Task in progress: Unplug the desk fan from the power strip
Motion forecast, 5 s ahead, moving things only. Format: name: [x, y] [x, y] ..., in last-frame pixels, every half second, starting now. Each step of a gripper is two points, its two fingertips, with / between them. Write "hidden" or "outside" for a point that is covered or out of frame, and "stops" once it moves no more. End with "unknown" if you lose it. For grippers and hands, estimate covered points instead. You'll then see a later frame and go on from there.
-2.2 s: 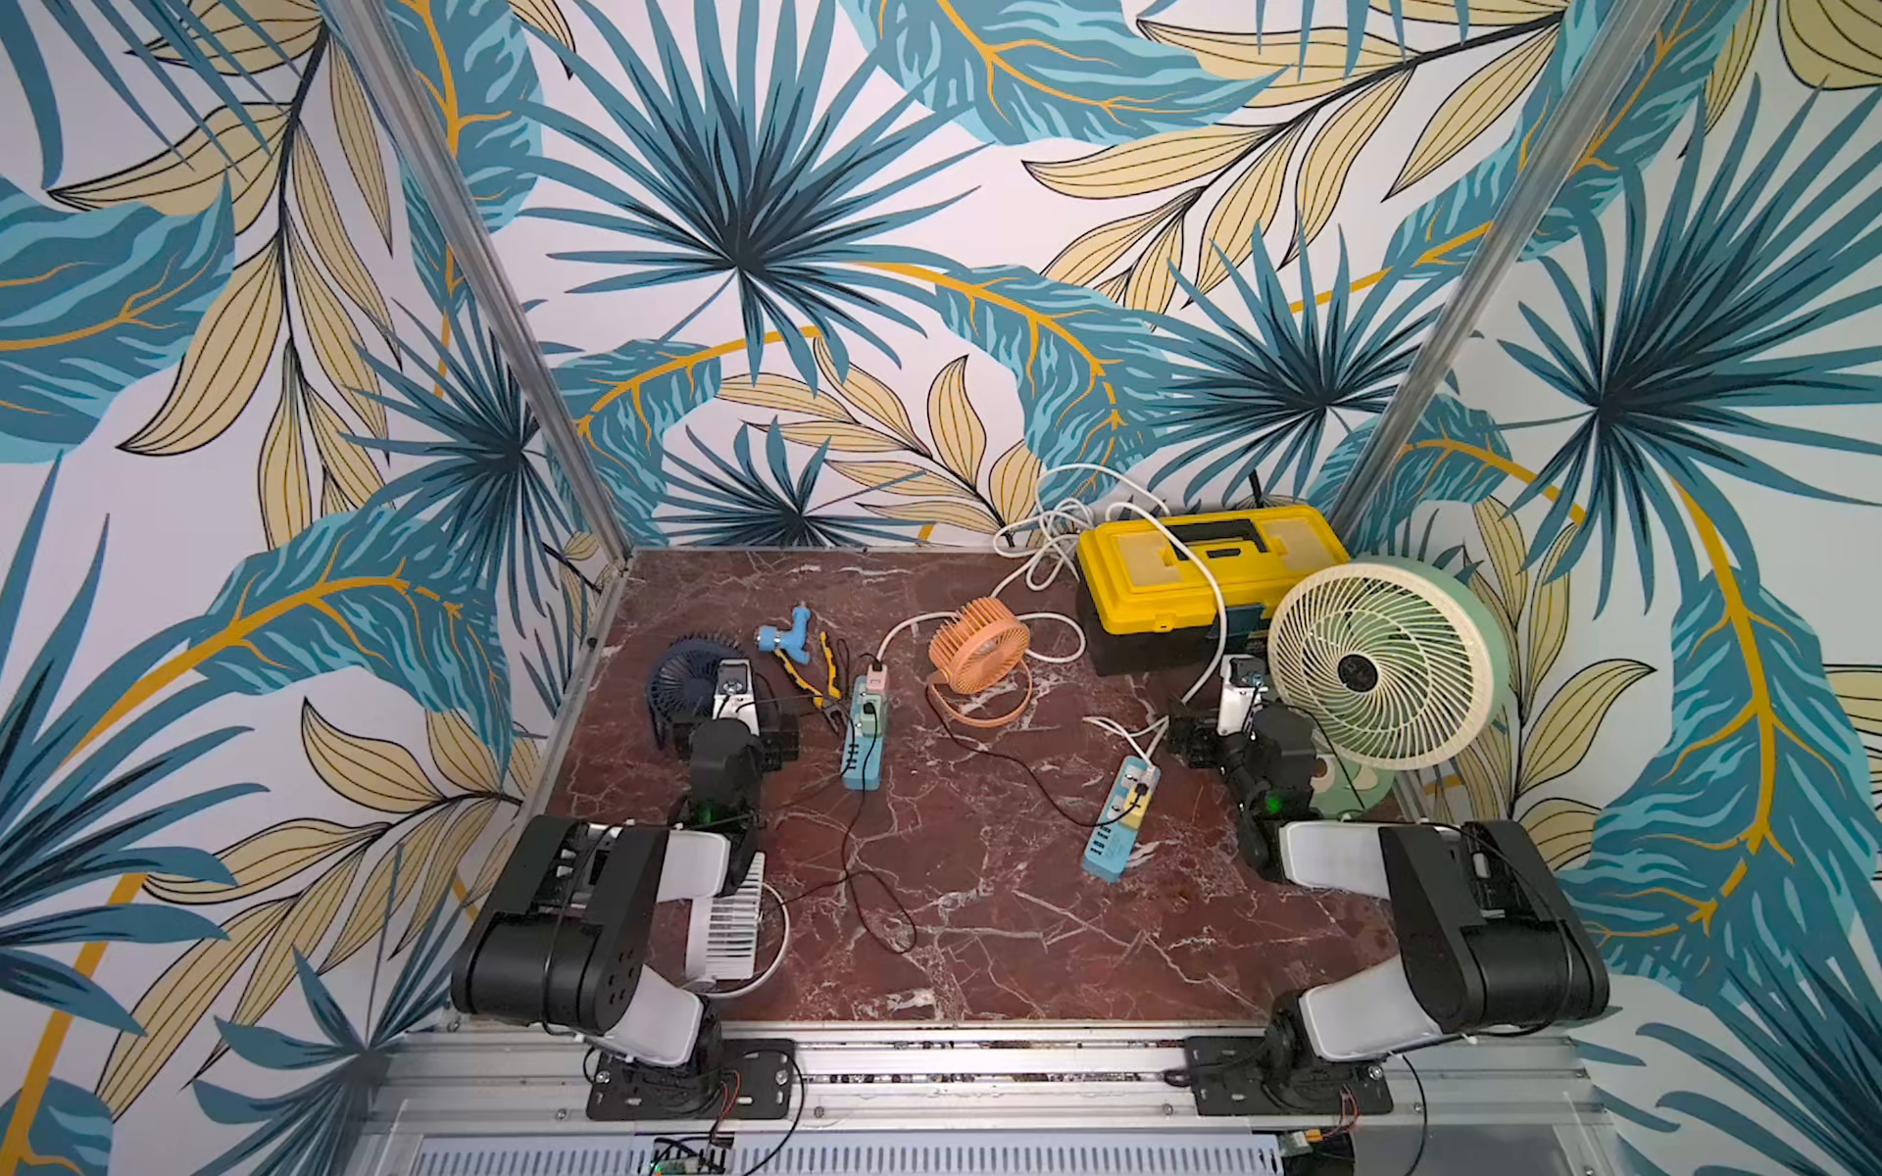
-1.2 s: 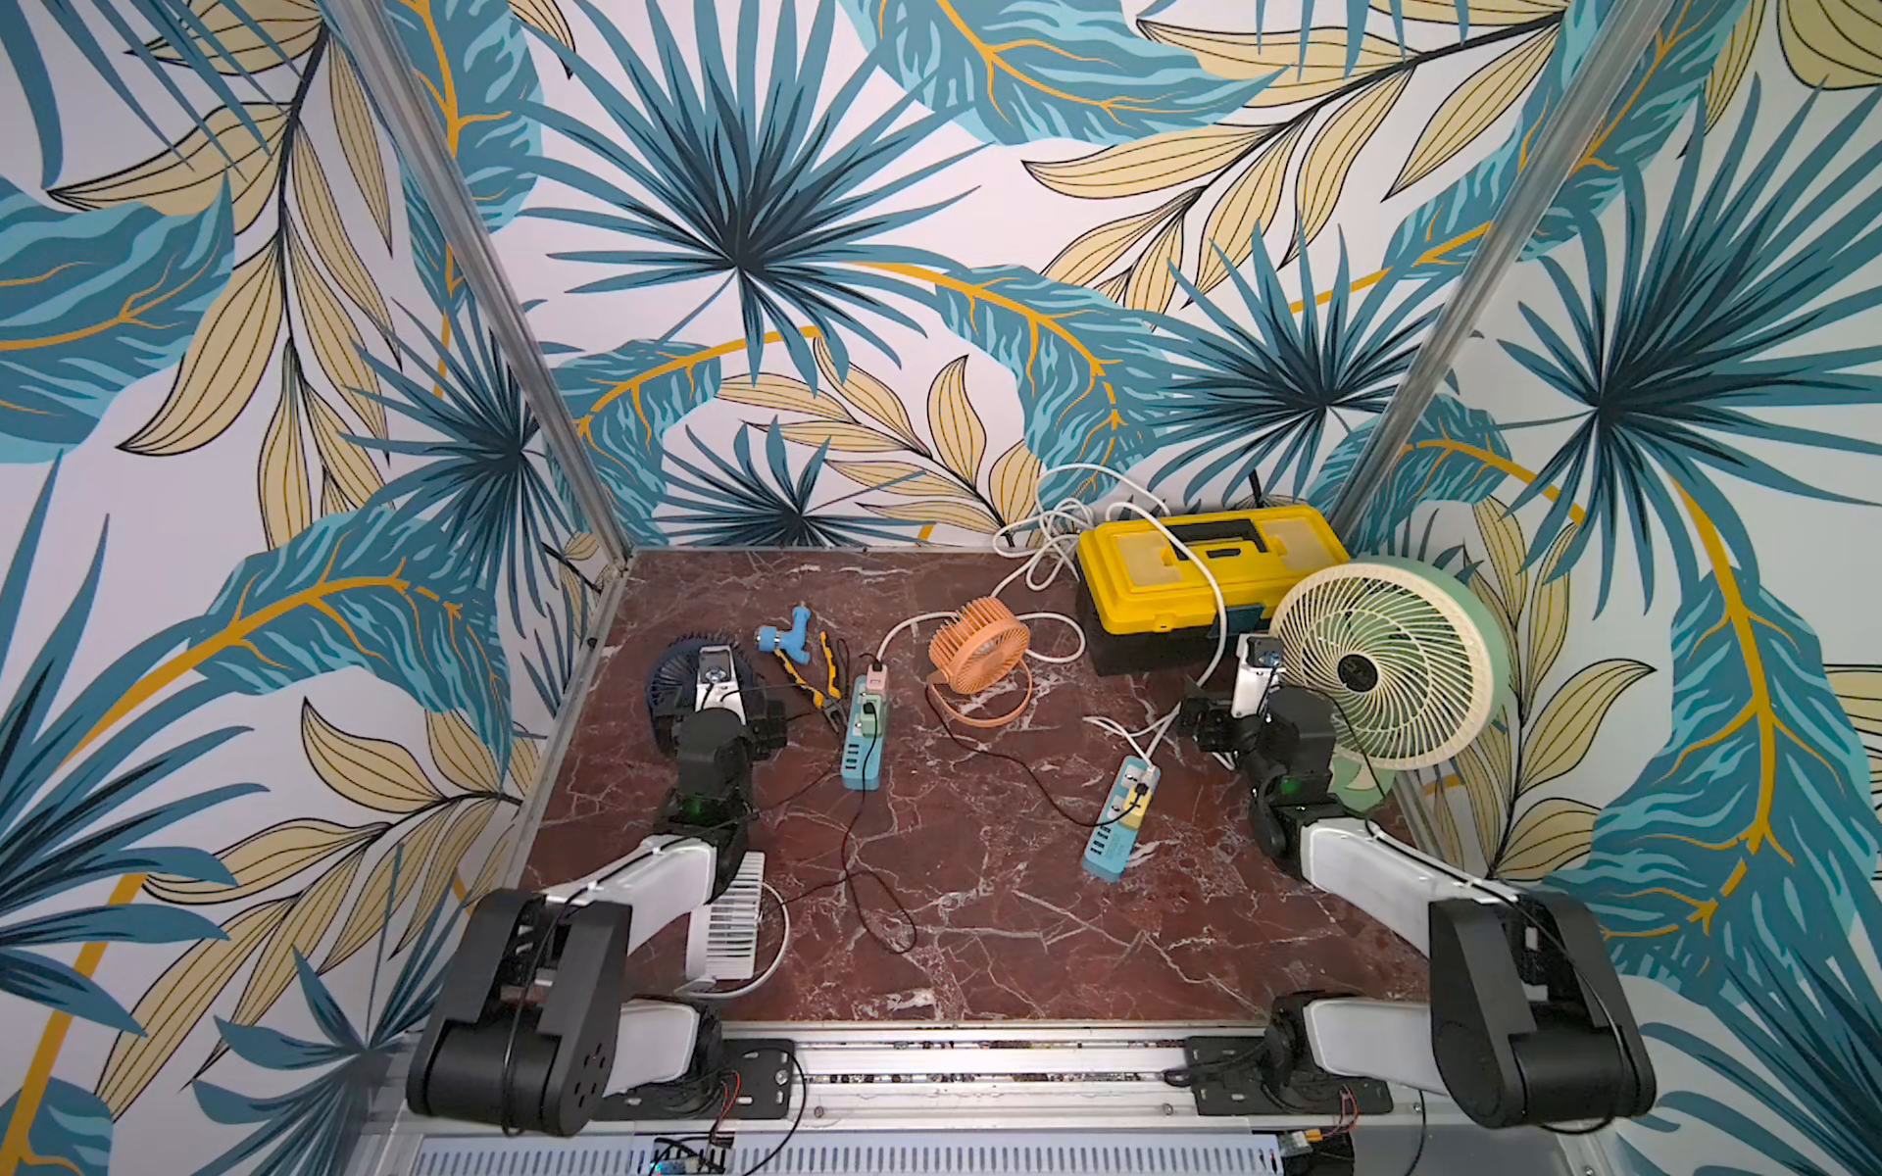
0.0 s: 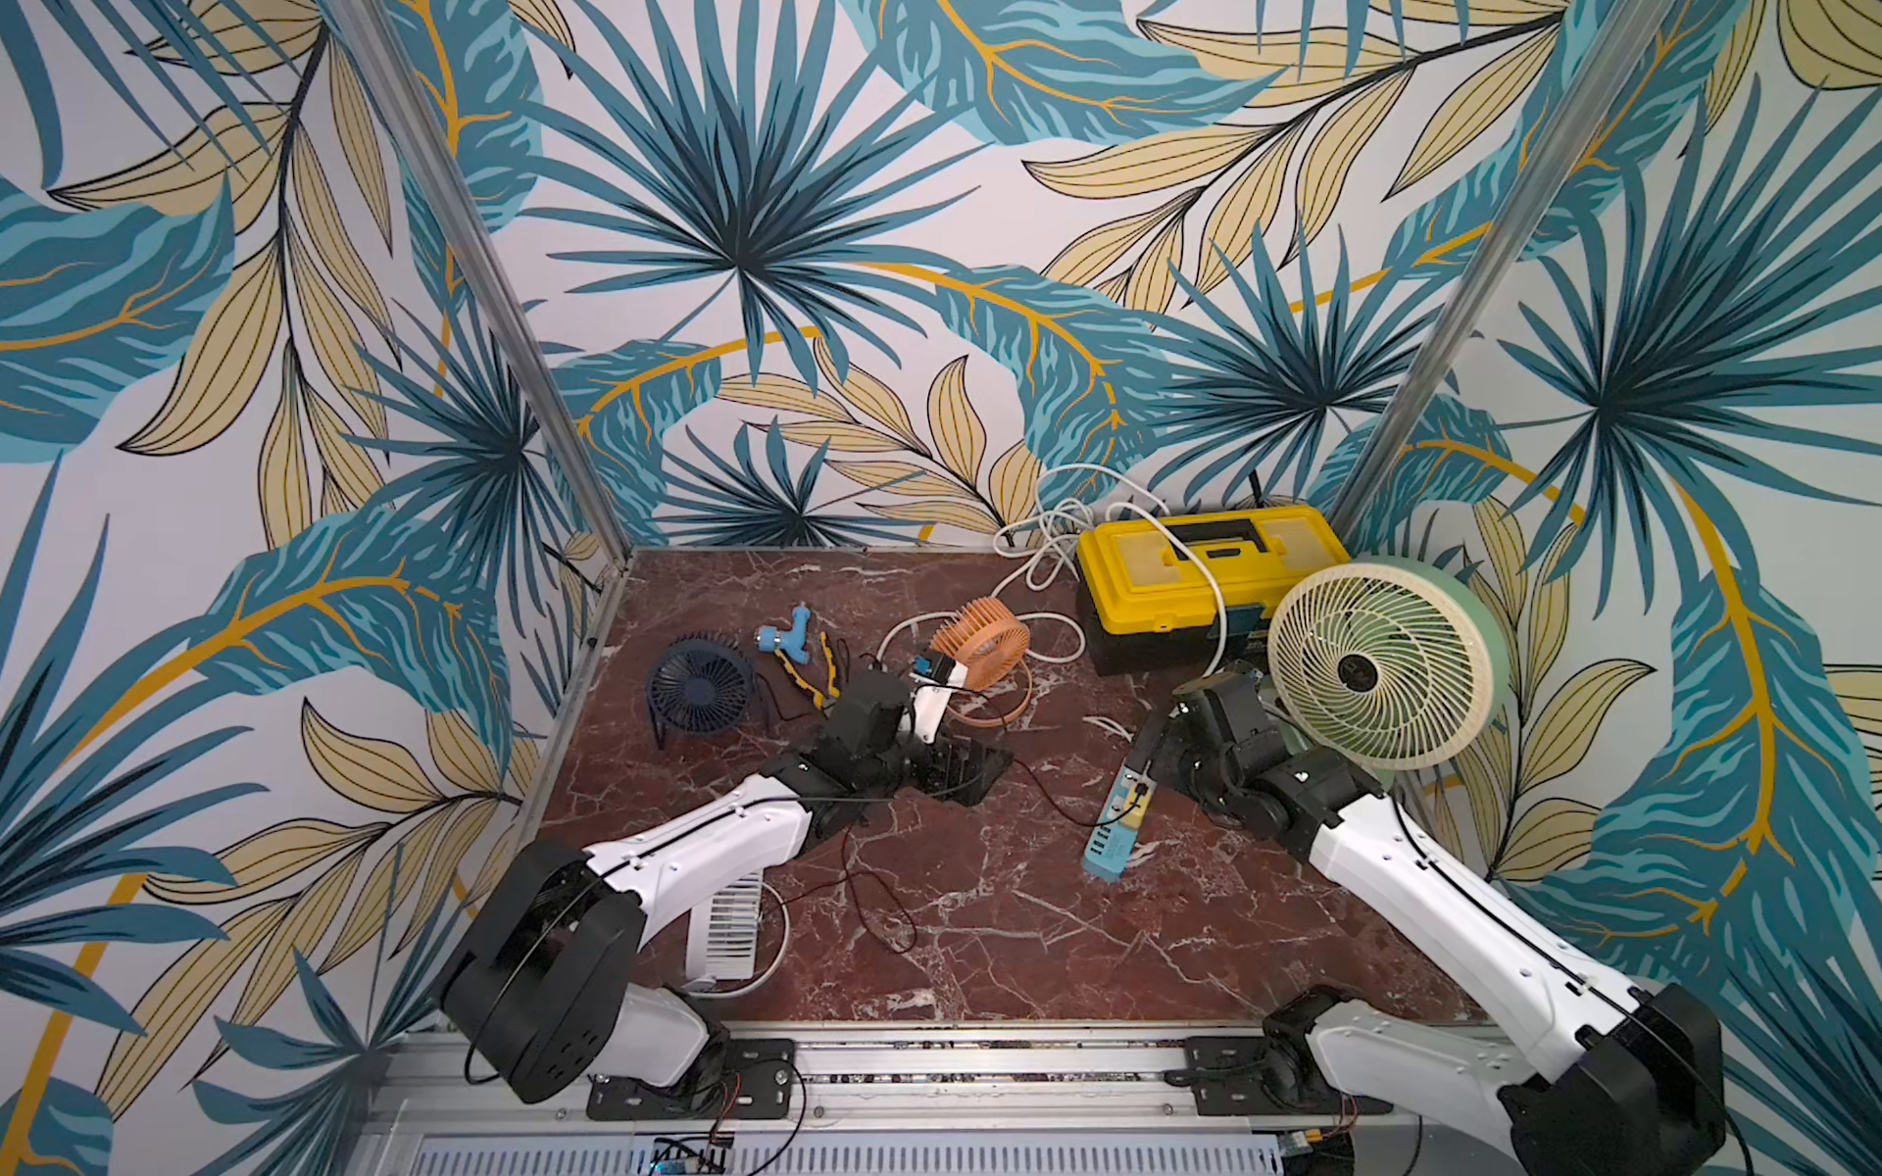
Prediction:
left gripper: [1006, 756]/[982, 800] [1051, 747]/[1024, 785] [1083, 743]/[1060, 780] [1098, 756]/[1074, 792] [1107, 765]/[1082, 800] [1116, 770]/[1090, 806] [1121, 774]/[1095, 808] [1123, 776]/[1096, 808] [1123, 776]/[1097, 808] [1122, 775]/[1095, 807] [1120, 761]/[1094, 792]
right gripper: [1132, 761]/[1159, 729] [1110, 794]/[1141, 767] [1103, 806]/[1137, 786] [1104, 810]/[1138, 793] [1106, 811]/[1138, 794] [1107, 811]/[1138, 794] [1109, 811]/[1138, 794] [1109, 811]/[1138, 794] [1106, 809]/[1136, 792] [1100, 804]/[1129, 786] [1093, 804]/[1122, 786]

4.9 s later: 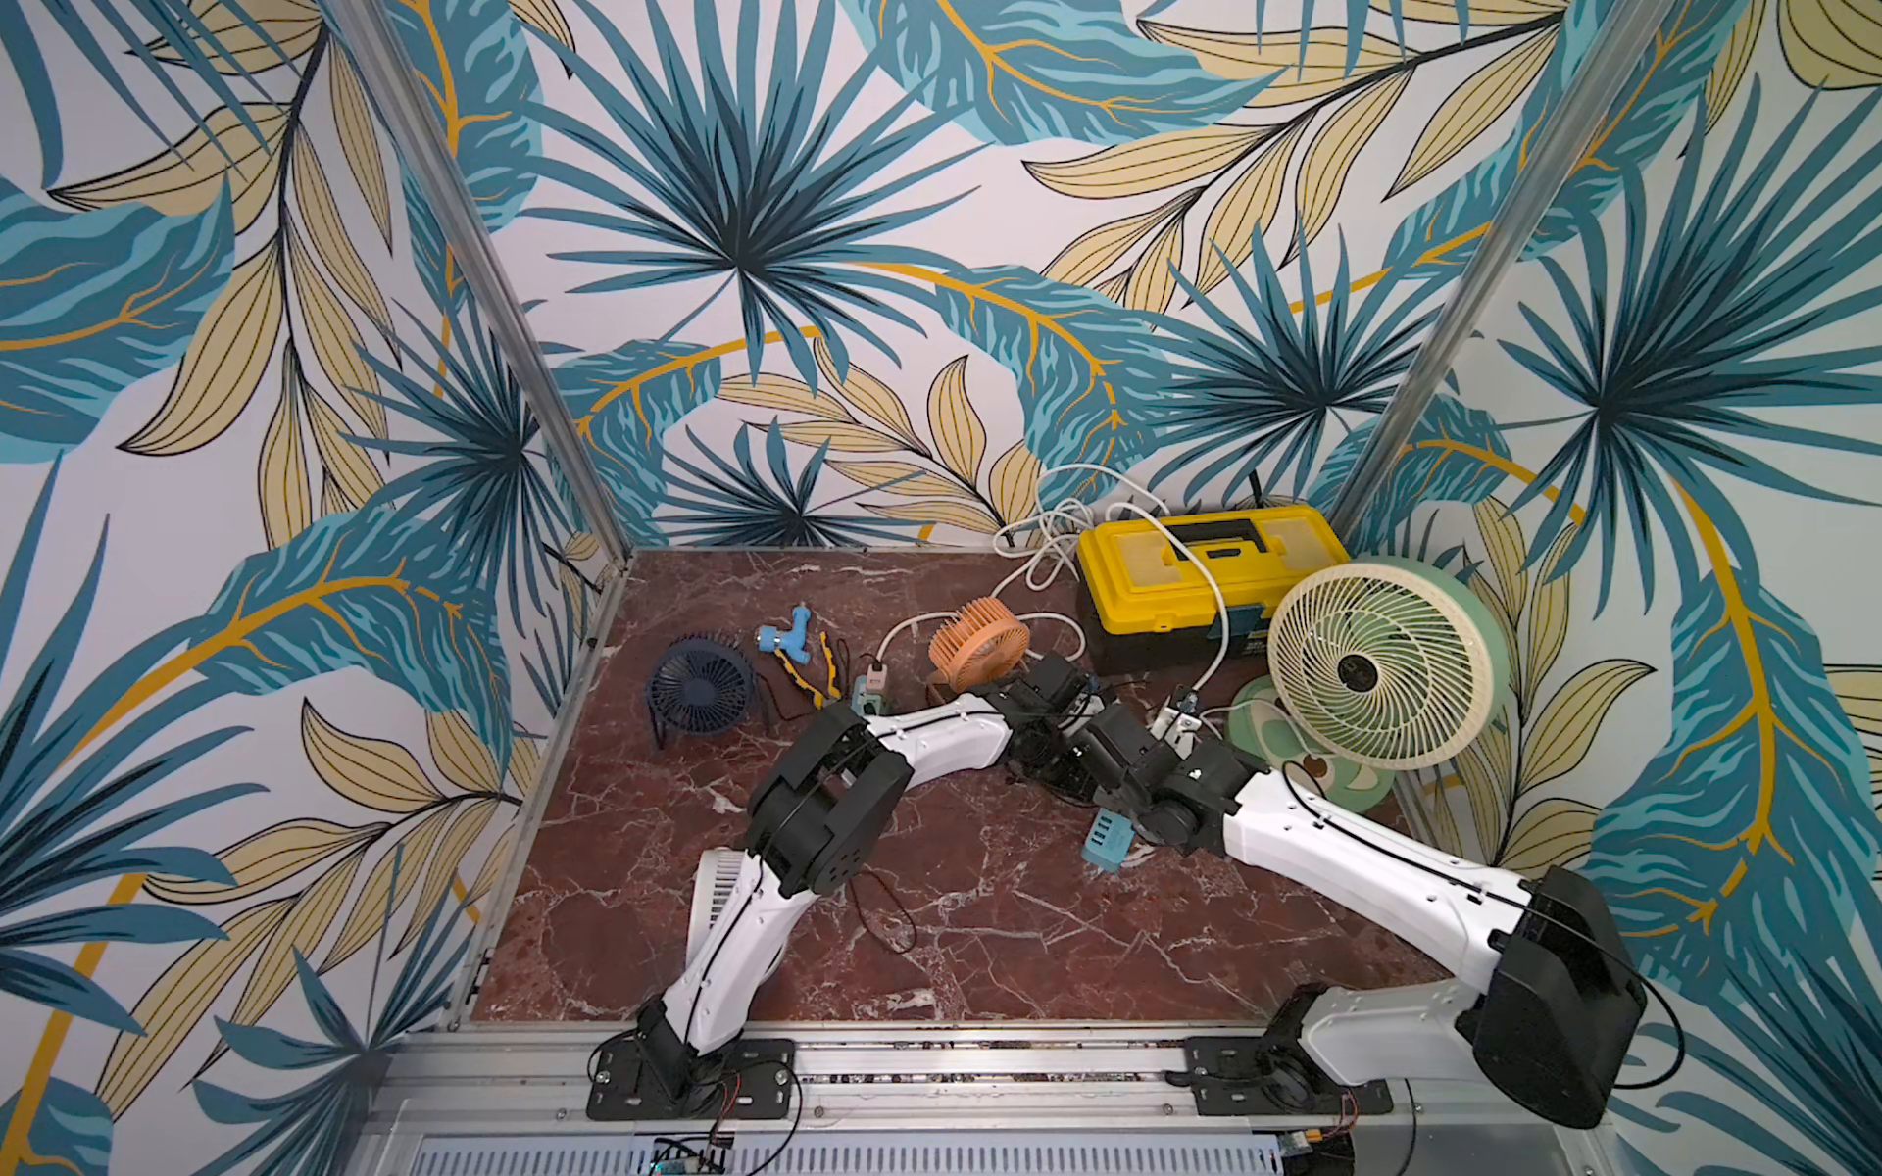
left gripper: [1120, 773]/[1094, 806] [1118, 714]/[1094, 738] [1112, 706]/[1088, 732] [1112, 711]/[1088, 735] [1107, 731]/[1083, 755] [1112, 741]/[1085, 767] [1113, 769]/[1093, 790] stops
right gripper: [1094, 800]/[1123, 782] [1088, 820]/[1115, 800] [1041, 844]/[1059, 817] [1029, 861]/[1044, 832] [1073, 837]/[1088, 803] [1120, 788]/[1144, 761] [1123, 780]/[1152, 759] stops

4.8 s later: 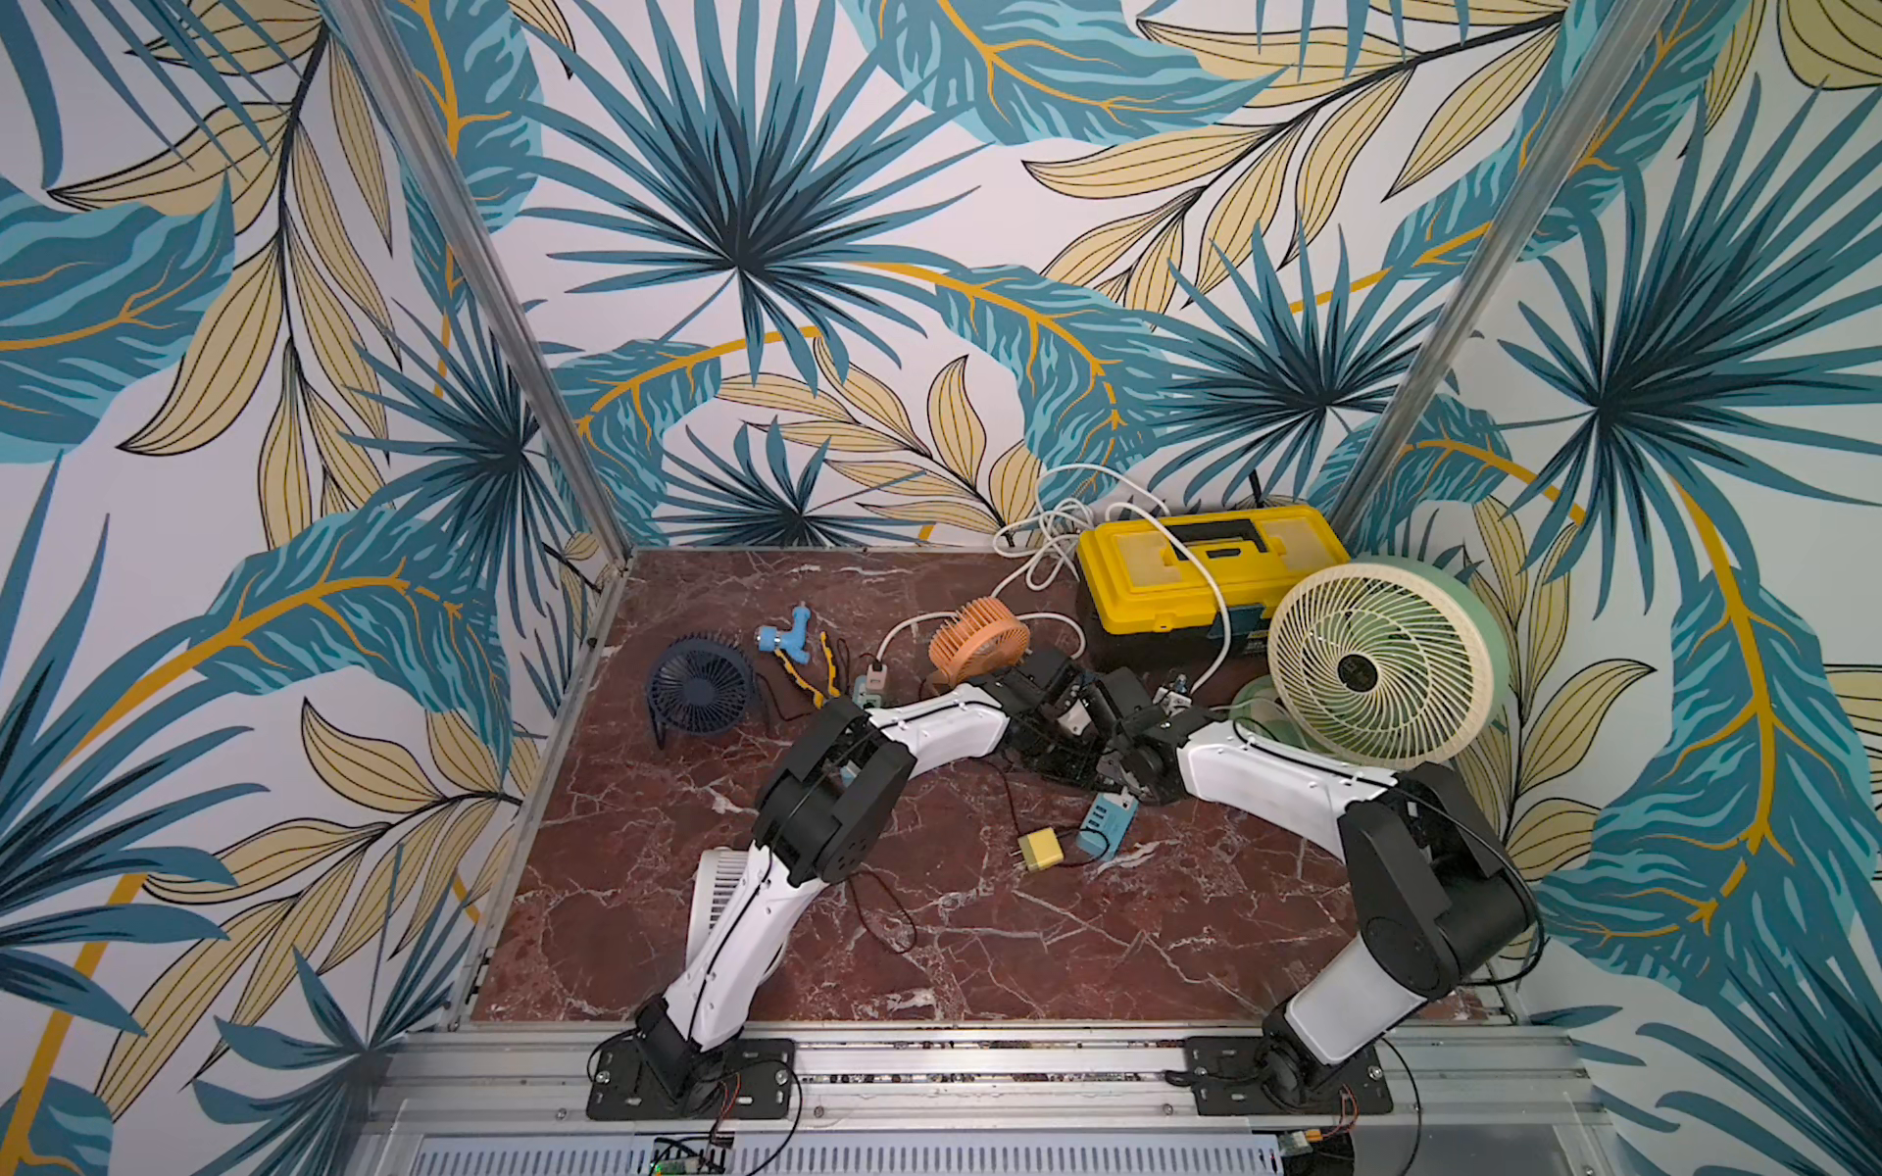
left gripper: [1120, 770]/[1103, 794] [1120, 770]/[1103, 794] [1120, 773]/[1103, 794] [1115, 766]/[1098, 789] [1093, 734]/[1073, 760] [1067, 721]/[1049, 750] [1029, 711]/[1009, 743] [929, 709]/[912, 744] [812, 738]/[809, 770] [834, 755]/[828, 783] [873, 743]/[867, 769]
right gripper: [1118, 767]/[1141, 753] [1118, 767]/[1141, 753] [1120, 770]/[1144, 756] [1133, 760]/[1154, 743] [1112, 747]/[1130, 727] [1087, 741]/[1102, 721] [1080, 736]/[1095, 709] [1038, 717]/[1053, 685] [914, 723]/[923, 679] [893, 721]/[901, 677] [886, 719]/[897, 677]

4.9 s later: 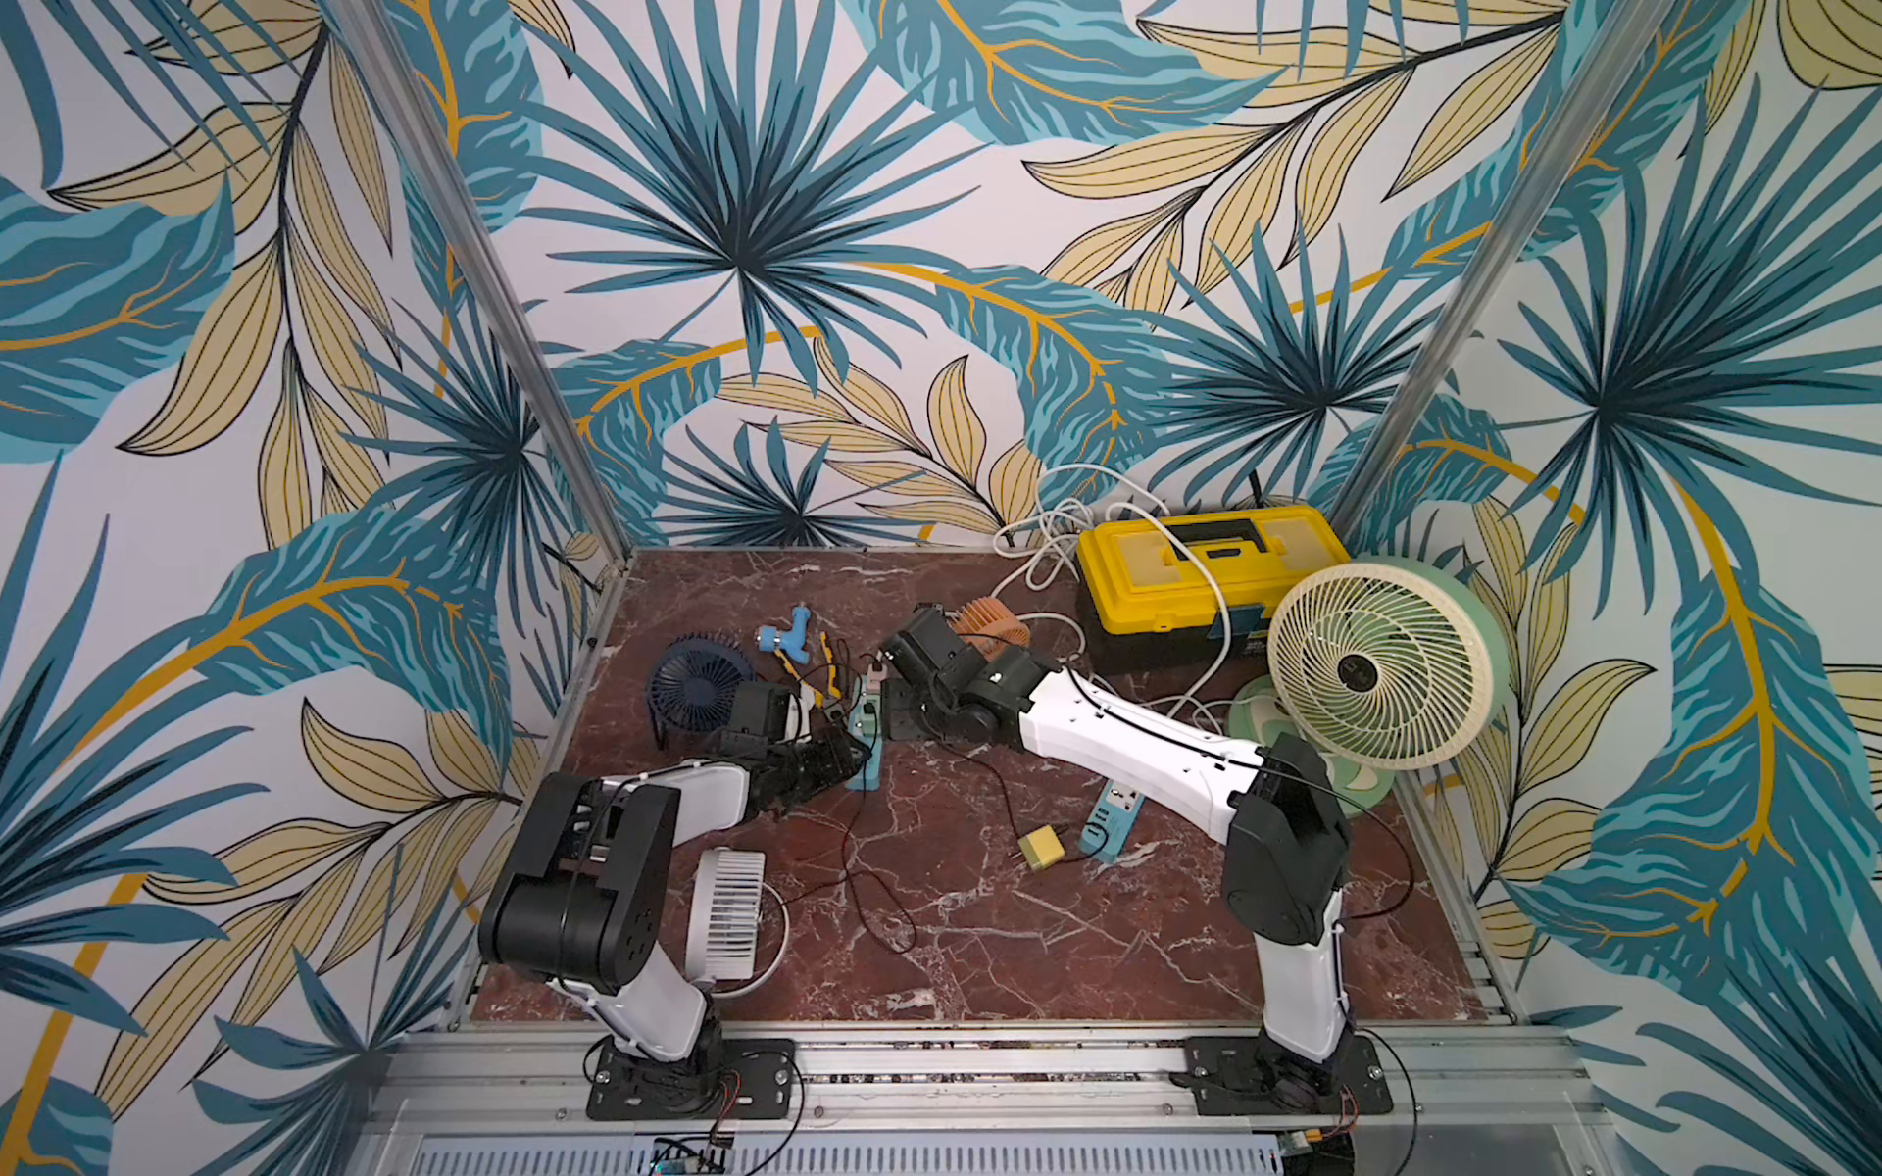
blue power strip: [865, 732] [885, 729] [892, 726] [895, 724] stops
green plug adapter: [867, 714] [882, 711] hidden hidden hidden hidden hidden hidden hidden hidden [909, 761]
left gripper: [867, 744]/[862, 770] [894, 738]/[891, 764] [900, 737]/[894, 760] [900, 734]/[896, 755] [899, 729]/[896, 751] [898, 725]/[895, 748] [897, 723]/[894, 747] [897, 723]/[894, 747] [897, 723]/[894, 747] [893, 723]/[890, 749] [882, 711]/[879, 737]
right gripper: [888, 720]/[897, 676] [879, 714]/[897, 682] [874, 717]/[904, 694] [878, 715]/[907, 696] [881, 714]/[910, 696] [884, 712]/[913, 694] [885, 711]/[914, 694] [887, 711]/[916, 694] [884, 713]/[914, 696] [896, 714]/[924, 697] [904, 751]/[923, 727]

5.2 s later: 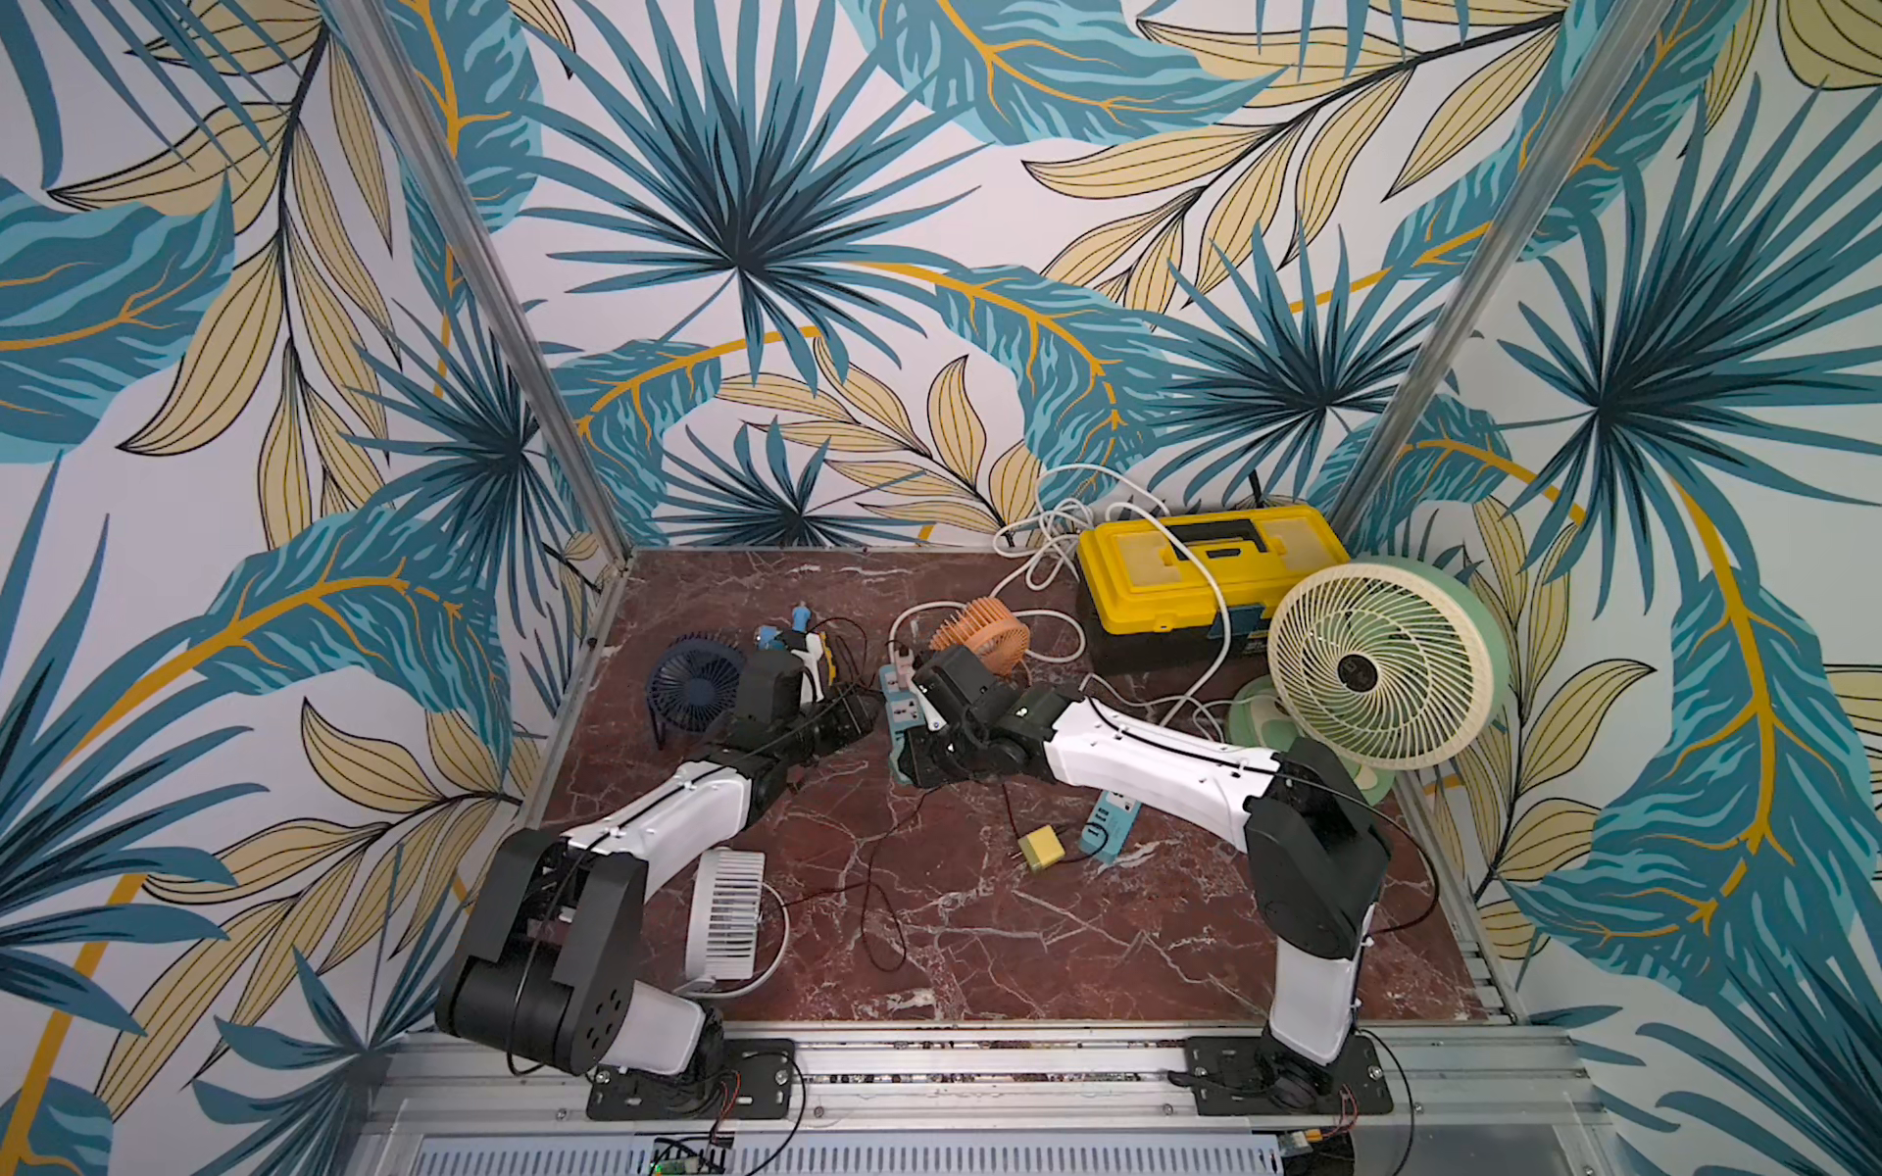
green plug adapter: [909, 761] [867, 797] [876, 808] stops
right gripper: [903, 776]/[917, 747] [870, 814]/[873, 782] [879, 823]/[876, 788] [912, 764]/[912, 723] [899, 708]/[919, 679] [888, 682]/[917, 661] stops

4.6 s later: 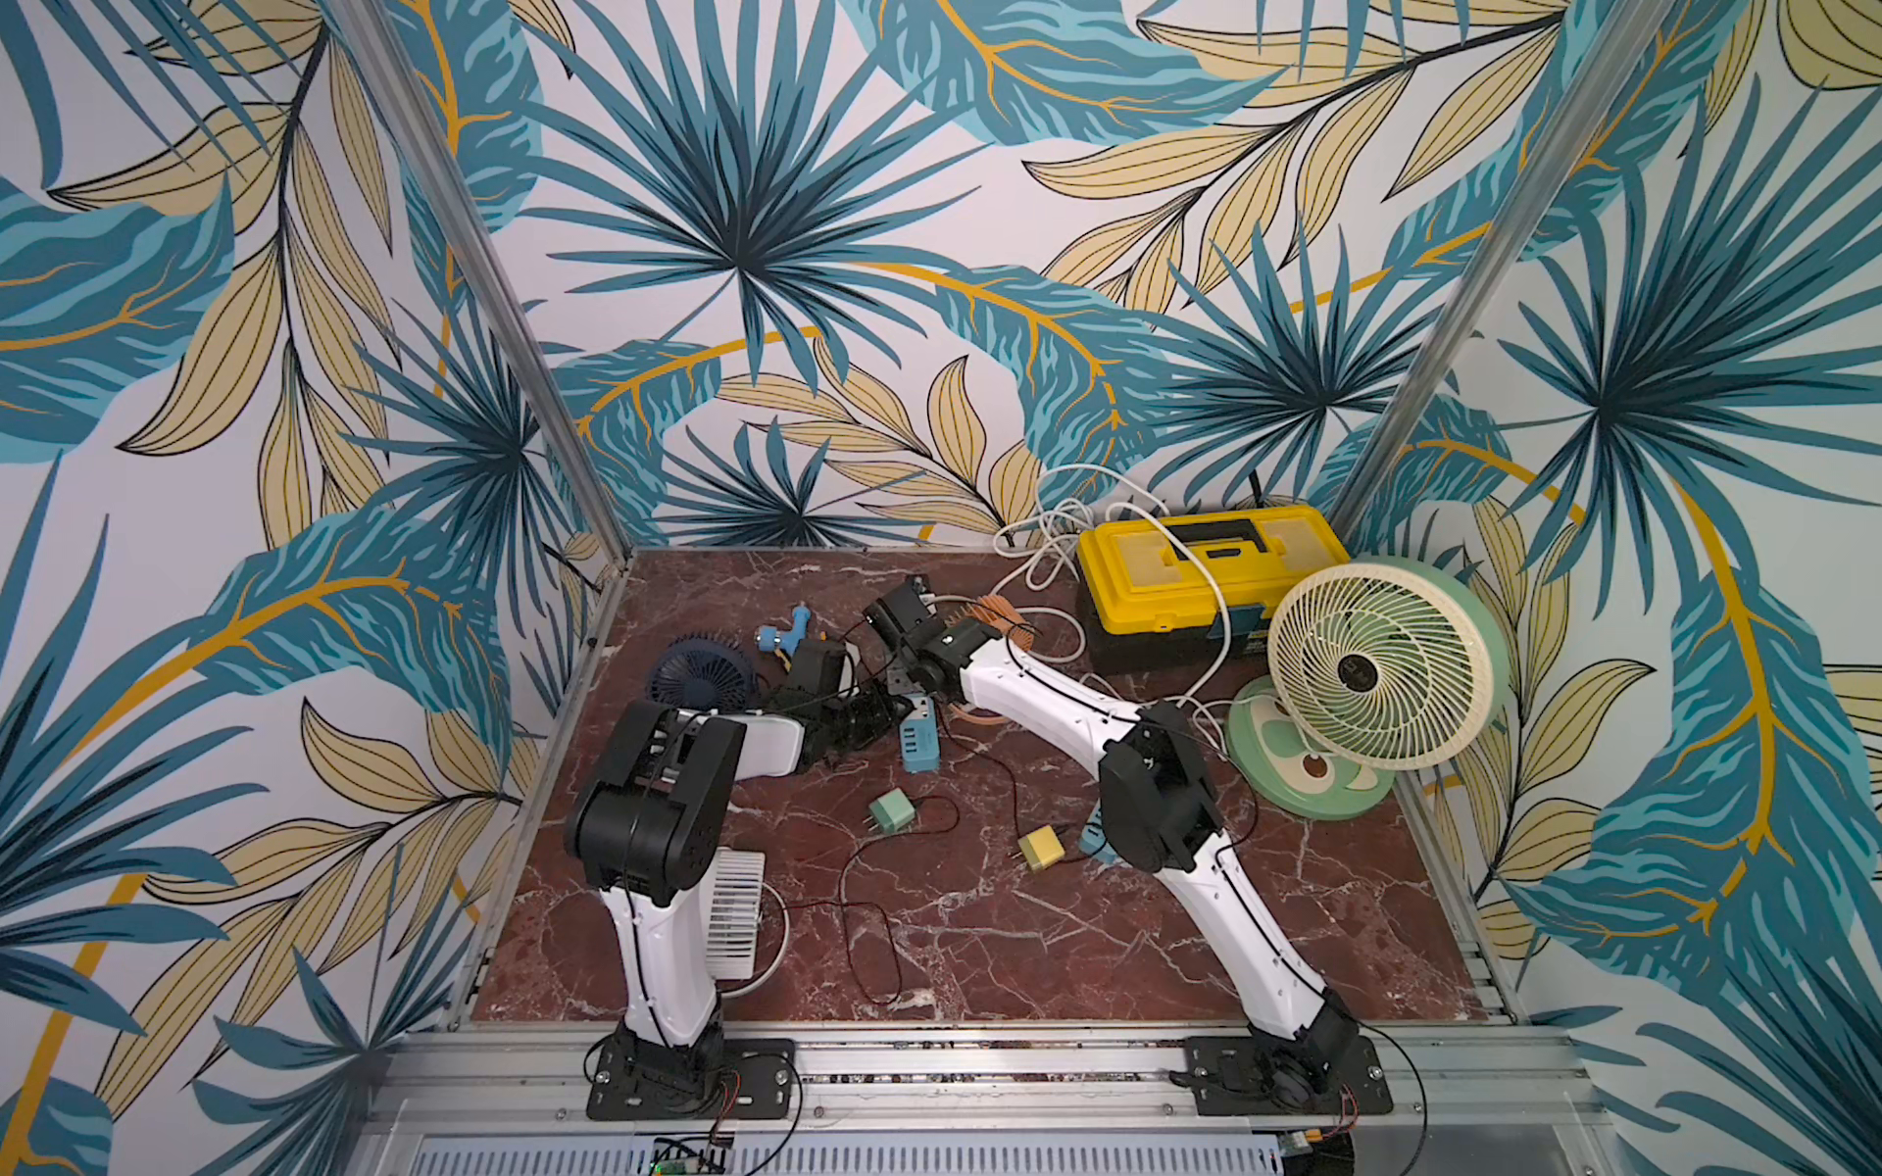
pink plug adapter: hidden hidden hidden hidden hidden [859, 709] [850, 731] [844, 756] [853, 759] stops
left gripper: [906, 694]/[906, 717] [907, 695]/[907, 719] [908, 696]/[908, 720] [898, 695]/[896, 720] [875, 681]/[874, 710] [842, 673]/[847, 701] [825, 676]/[834, 703] [825, 679]/[834, 706] [825, 675]/[835, 702] [820, 670]/[833, 696] [805, 673]/[823, 695]
right gripper: [894, 679]/[923, 661] [888, 678]/[917, 660] [882, 677]/[911, 659] [893, 667]/[921, 650] [894, 679]/[913, 654] [869, 707]/[880, 677] [848, 739]/[853, 710] [842, 761]/[838, 731] [868, 738]/[863, 705] [931, 707]/[931, 674] [1088, 718]/[1090, 686]

